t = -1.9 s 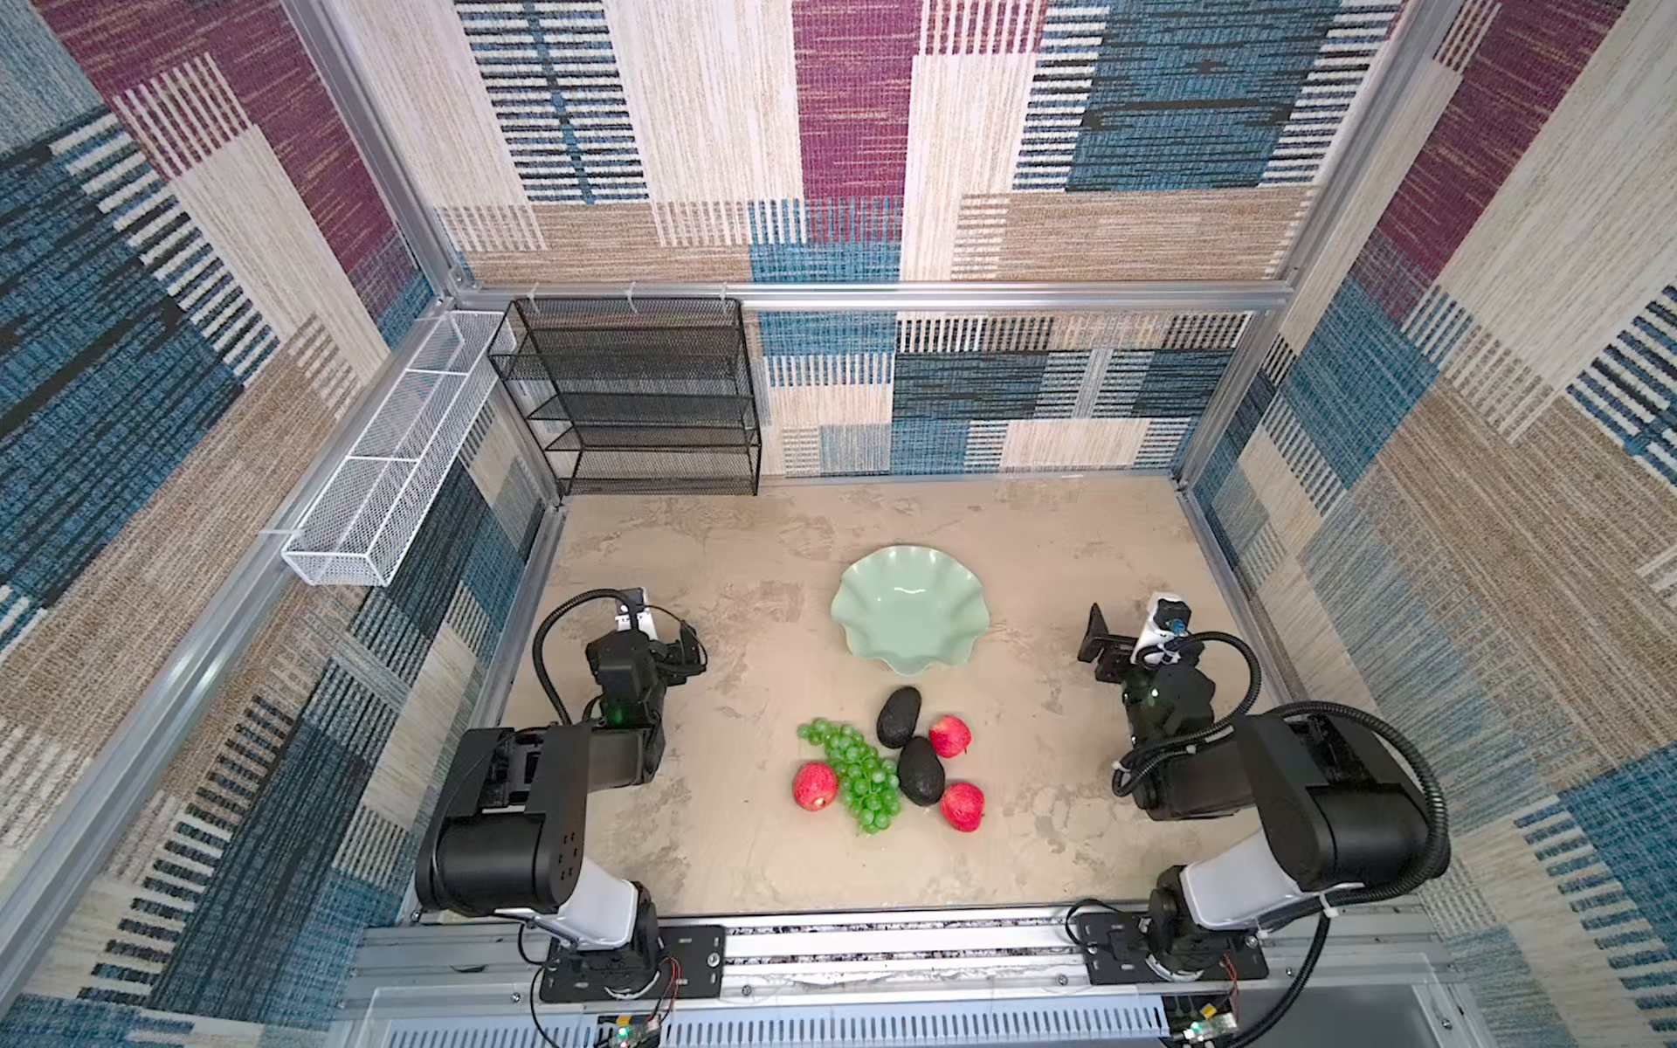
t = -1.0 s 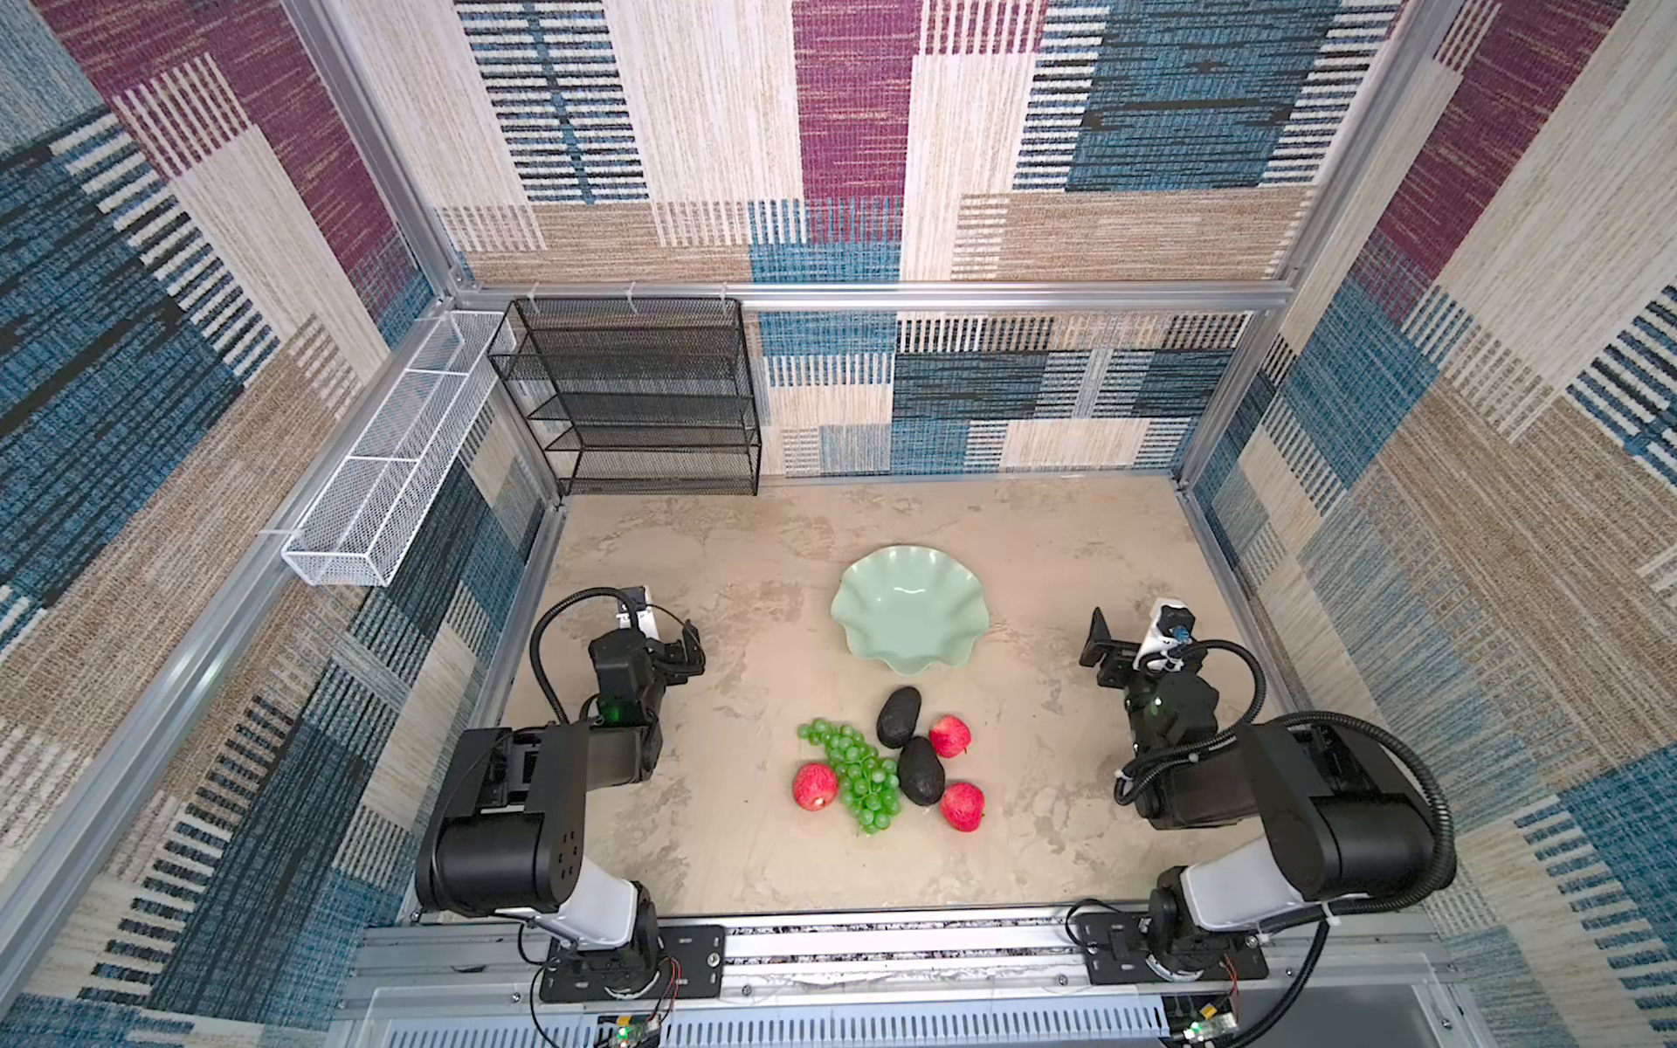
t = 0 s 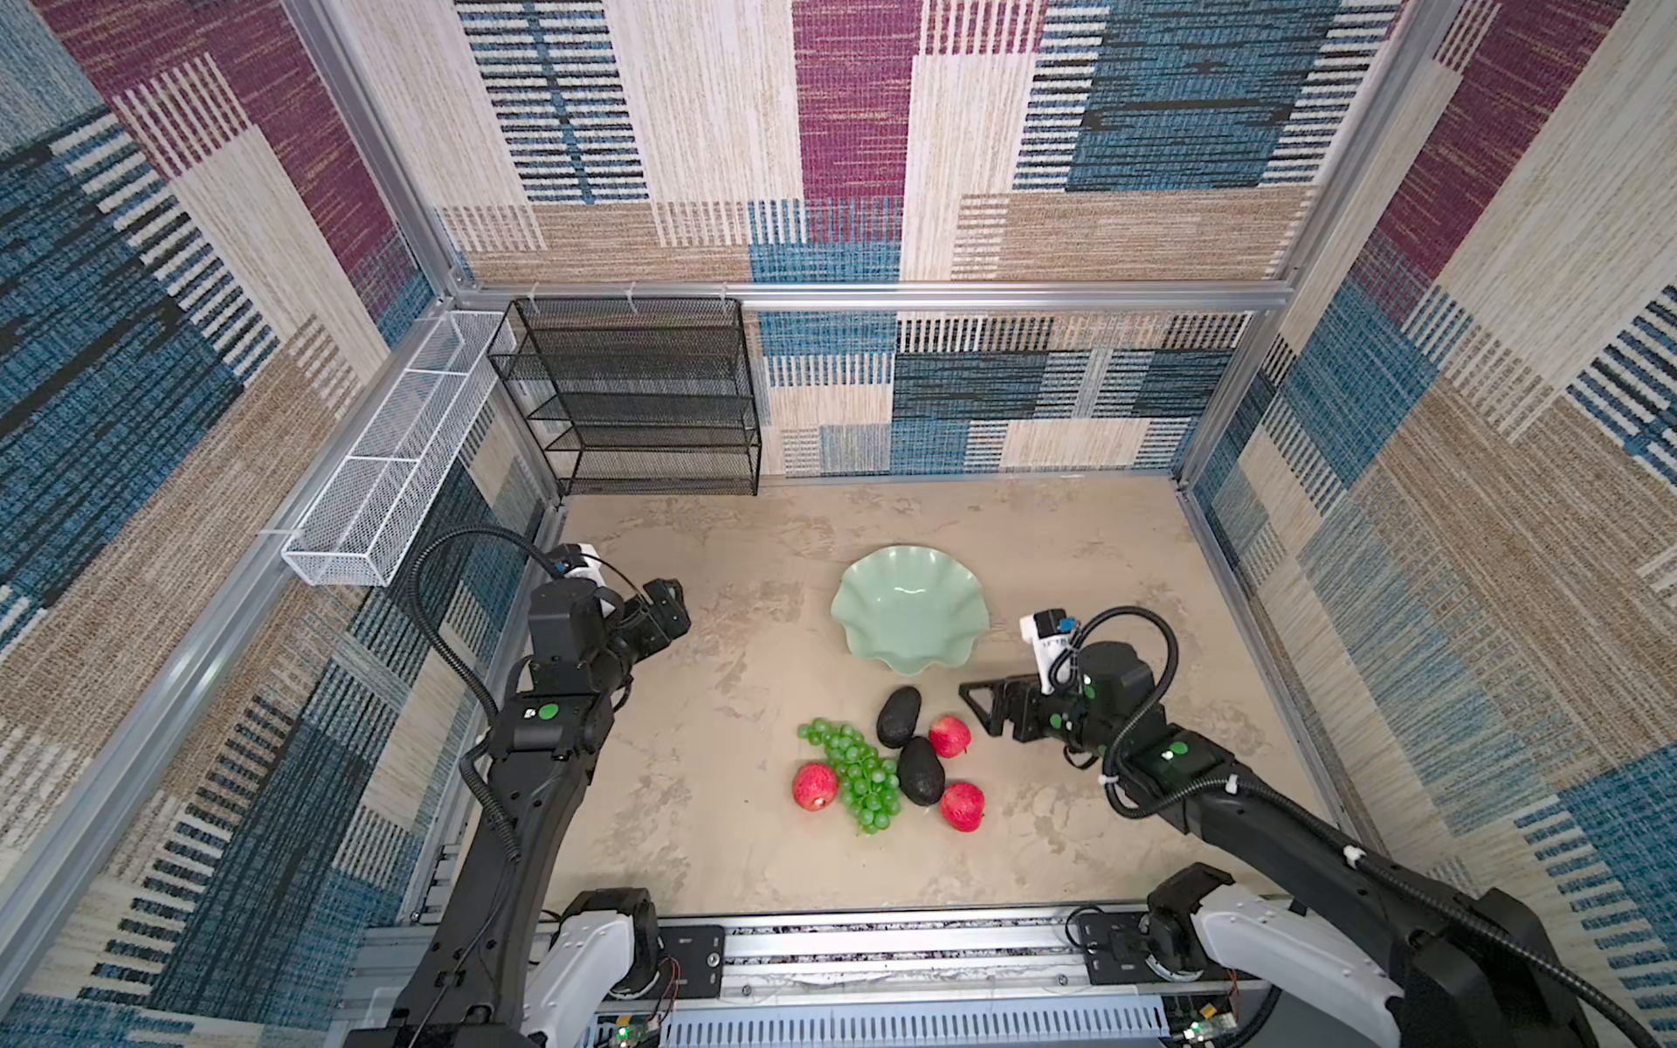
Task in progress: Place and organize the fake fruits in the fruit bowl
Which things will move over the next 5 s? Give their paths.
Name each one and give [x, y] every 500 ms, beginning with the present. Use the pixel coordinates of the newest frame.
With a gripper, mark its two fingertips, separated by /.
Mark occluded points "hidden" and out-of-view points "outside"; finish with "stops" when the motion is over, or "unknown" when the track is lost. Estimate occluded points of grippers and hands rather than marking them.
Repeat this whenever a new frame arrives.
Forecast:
red round fruit: [962, 804] [962, 804] [970, 782] [958, 694] hidden hidden [891, 603] [891, 603] [891, 603] [891, 603] hidden
red round fruit: [815, 783] [815, 783] [815, 783] [815, 783] [815, 783] [815, 783] [815, 783] [820, 755] [829, 707] [862, 656] [900, 629]
robot's left gripper: [621, 615]/[677, 585] [630, 625]/[685, 596] [630, 630]/[686, 601] [631, 634]/[686, 605] [651, 667]/[703, 638] [666, 690]/[717, 663] [747, 753]/[800, 740] [789, 780]/[838, 775] [783, 767]/[817, 763] [865, 617]/[900, 620] [892, 622]/[923, 626]
robot's right gripper: [961, 689]/[1005, 683] [962, 786]/[1006, 786] [951, 804]/[981, 803] [948, 685]/[978, 683] [889, 601]/[917, 595] [866, 614]/[897, 606] [894, 571]/[951, 559] [916, 594]/[974, 585] [919, 594]/[979, 586] [955, 609]/[1016, 603] [980, 645]/[1043, 642]

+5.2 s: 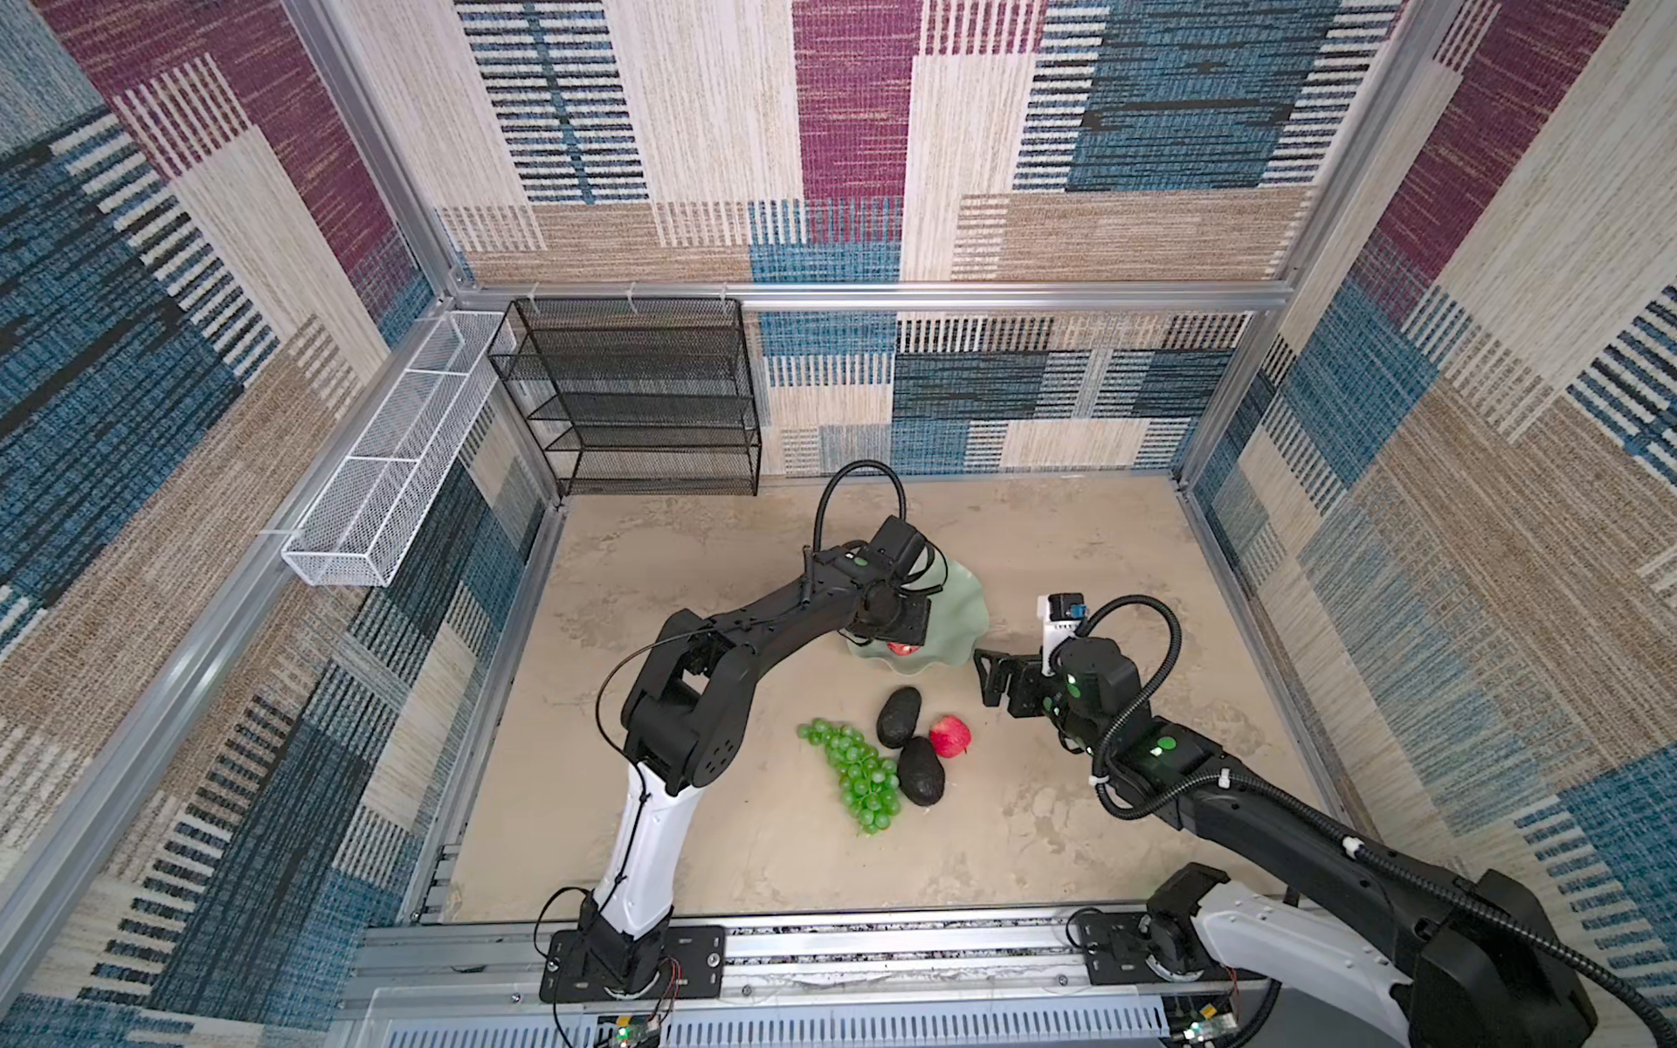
red round fruit: [949, 736] [949, 736] [956, 713] [967, 679] hidden [930, 618] stops
dark avocado: [899, 715] [899, 715] [899, 715] [899, 715] [899, 715] [899, 715] [899, 715] [891, 715] [855, 706] [858, 610] [867, 608]
robot's left gripper: [889, 627]/[925, 631] [866, 595]/[910, 599] [720, 618]/[781, 614] [708, 659]/[765, 648] [722, 685]/[776, 674] [785, 683]/[834, 679] [879, 700]/[924, 711] [876, 715]/[906, 723] [834, 703]/[868, 712] [848, 591]/[881, 595] [851, 605]/[882, 608]
robot's right gripper: [976, 654]/[1038, 652] [939, 714]/[989, 703] [939, 726]/[968, 721] [940, 605]/[971, 603] [904, 593]/[935, 589] [902, 565]/[956, 558] [949, 586]/[1010, 582] [957, 586]/[1019, 582] stops

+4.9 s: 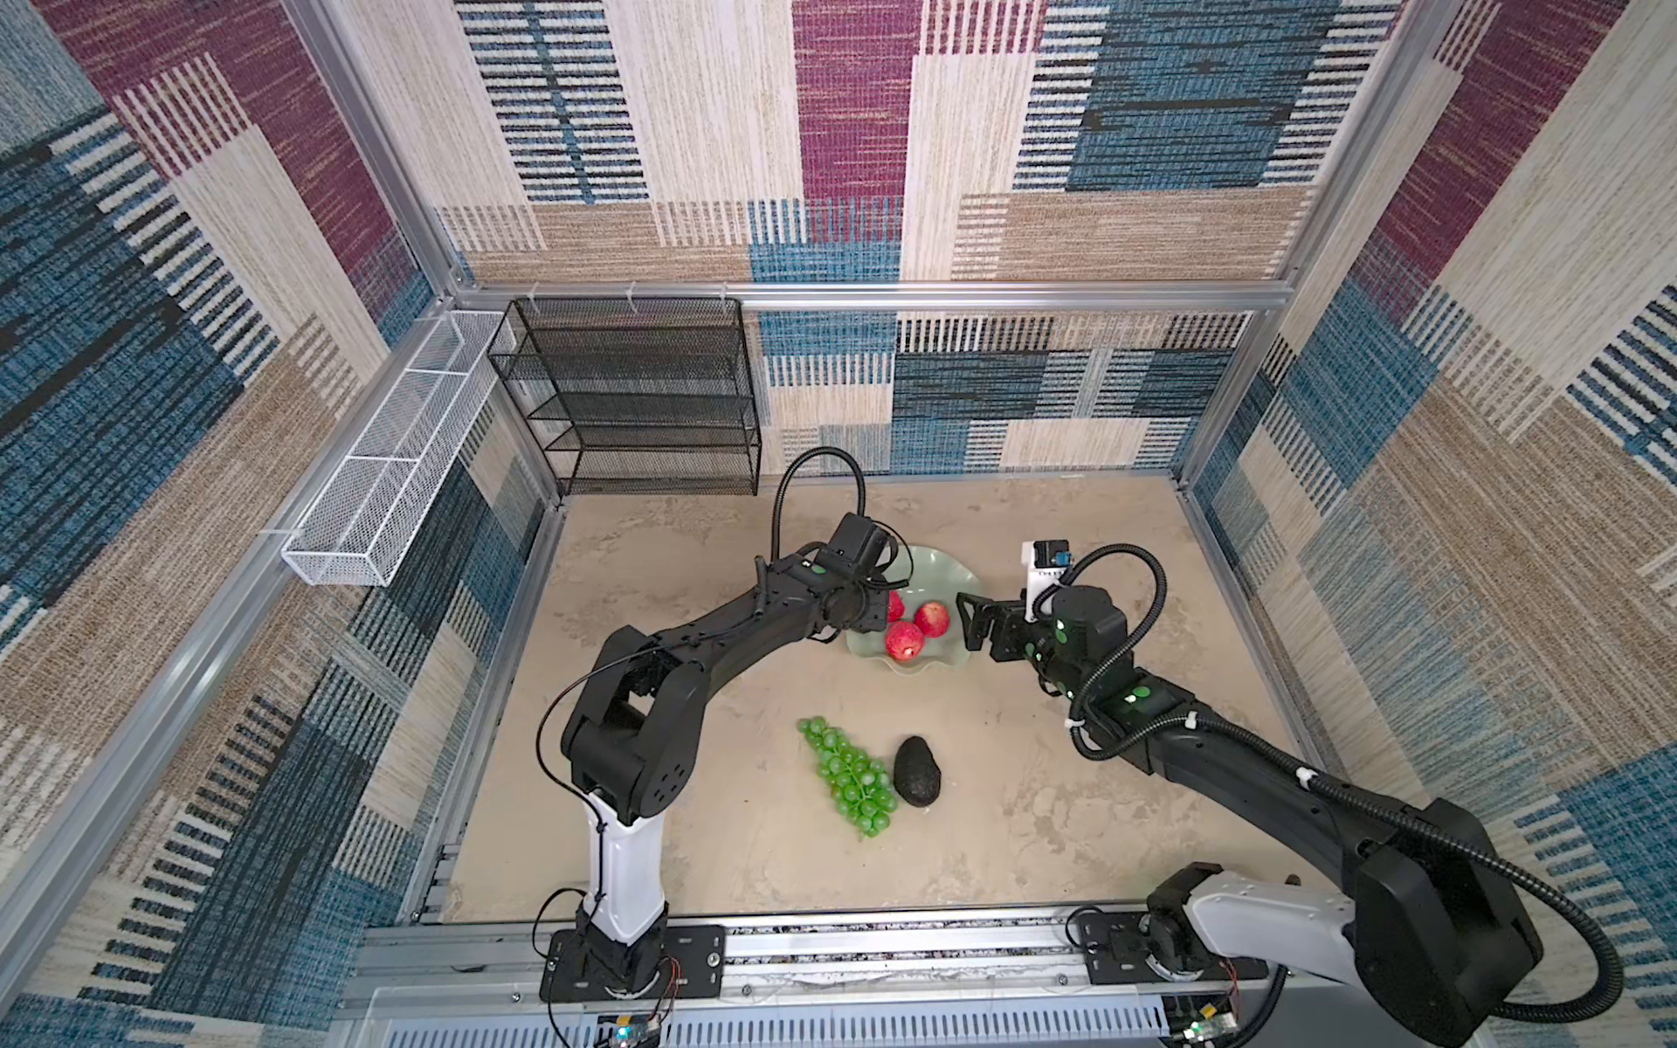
dark avocado: [914, 770] [914, 770] [914, 770] [918, 768] [929, 721] [910, 646] [872, 623] stops
green grape bunch: [852, 776] [852, 776] [852, 776] [852, 776] [852, 776] [852, 776] [852, 776] [852, 776] [852, 776] [852, 773] [898, 766]
robot's left gripper: [851, 604]/[882, 607] [854, 612]/[893, 614] [845, 583]/[887, 583] [718, 606]/[772, 597] [691, 652]/[744, 637] [694, 649]/[747, 632] [679, 663]/[733, 646] stops
robot's right gripper: [959, 597]/[1020, 594] [960, 604]/[1020, 601] [926, 691]/[980, 676] [897, 778]/[941, 765] [925, 752]/[957, 745] [875, 620]/[906, 603] [859, 634]/[886, 615] [866, 628]/[918, 596] [846, 793]/[885, 740] [840, 798]/[874, 758] [883, 777]/[902, 761]

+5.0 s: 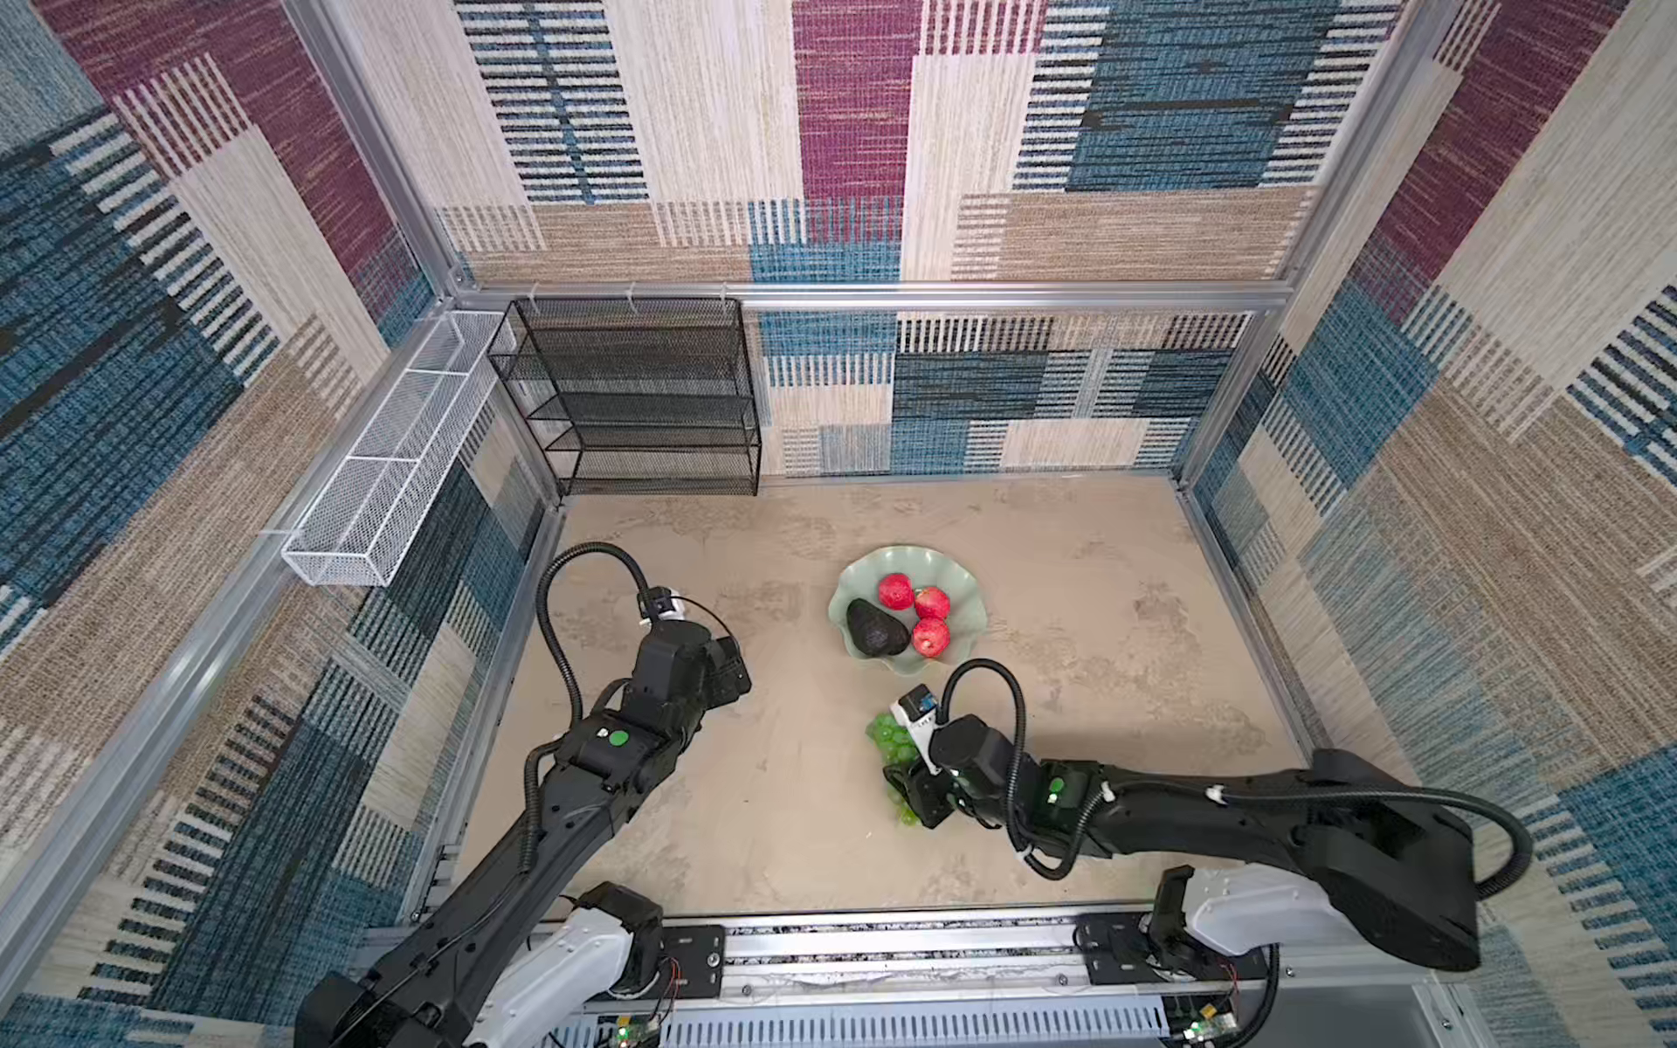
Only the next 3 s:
green grape bunch: [901, 765] [979, 618] [936, 581] [917, 601] stops
robot's left gripper: [682, 663]/[736, 645] [773, 634]/[818, 635] [770, 629]/[816, 636] [662, 639]/[730, 629] [591, 673]/[663, 657] [615, 646]/[680, 635] unknown
robot's right gripper: [886, 773]/[906, 757] [957, 612]/[981, 606] [915, 586]/[940, 578] [900, 588]/[954, 570] [1046, 607]/[1118, 607] [1090, 625]/[1162, 633] unknown

